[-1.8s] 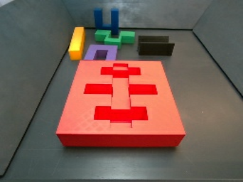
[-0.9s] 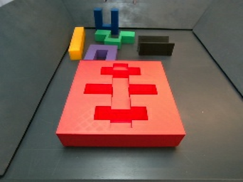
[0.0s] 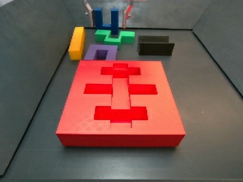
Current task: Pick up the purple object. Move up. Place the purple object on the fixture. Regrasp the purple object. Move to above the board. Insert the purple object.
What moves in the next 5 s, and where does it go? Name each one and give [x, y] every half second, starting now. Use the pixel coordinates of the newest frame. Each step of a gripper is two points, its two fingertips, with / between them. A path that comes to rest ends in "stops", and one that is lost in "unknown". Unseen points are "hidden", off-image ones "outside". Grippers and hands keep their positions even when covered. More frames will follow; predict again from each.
purple U-shaped block: [101, 57] [101, 57] [101, 57] [101, 57] [101, 57] [101, 57] [101, 57] [98, 56] [97, 56] [96, 56] [97, 50]
gripper: [123, 26]/[94, 25] [122, 39]/[95, 37] [125, 44]/[98, 43] [125, 47]/[97, 46] [129, 44]/[103, 44] [127, 55]/[102, 54] [121, 62]/[96, 60] [113, 62]/[102, 61] stops

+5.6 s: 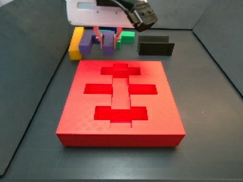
purple U-shaped block: [97, 42] [113, 30] [130, 14] [147, 7] [156, 7] [159, 8] [160, 12] [160, 17] [161, 23] [161, 29] [159, 36]
gripper: [114, 48]/[102, 47] [132, 34]/[119, 33] [151, 12]/[136, 12] outside outside outside [181, 11]/[169, 10] [179, 8]/[168, 7] [181, 17]/[170, 16] [180, 26]/[169, 26] [182, 32]/[161, 32]

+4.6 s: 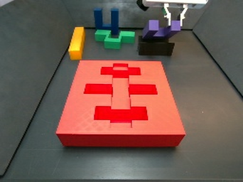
purple U-shaped block: [161, 30] [159, 38] stops
gripper: [180, 26]/[169, 26] [184, 32]/[159, 32] [192, 16]/[166, 15] [192, 16]/[166, 14] [191, 16]/[166, 13] [190, 14]/[166, 11] [189, 11]/[165, 9] [186, 15]/[161, 13] [187, 21]/[162, 19] [185, 34]/[161, 33] [183, 37]/[159, 37]

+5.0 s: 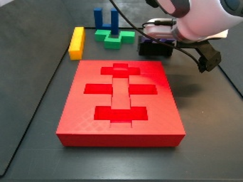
purple U-shaped block: [159, 40] [159, 39] [158, 39] [160, 37] [167, 9] hidden hidden hidden hidden [99, 0] [110, 7]
gripper: [183, 37]/[159, 37] [177, 36]/[166, 36] [175, 36]/[164, 36] [177, 34]/[166, 33] [184, 8]/[172, 8] outside outside outside outside outside outside

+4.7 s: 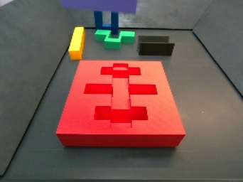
purple U-shaped block: [99, 0] [117, 12] [123, 28] [128, 52] [130, 72] [128, 89] [129, 89] [130, 89] [129, 91] [127, 94] [123, 94]
gripper: outside outside outside [169, 34]/[139, 36] [165, 61]/[140, 63] [160, 79]/[136, 81] [170, 79]/[146, 79] [172, 76]/[148, 77] [155, 85]/[131, 86] [160, 86]/[137, 87] [155, 85]/[133, 86]

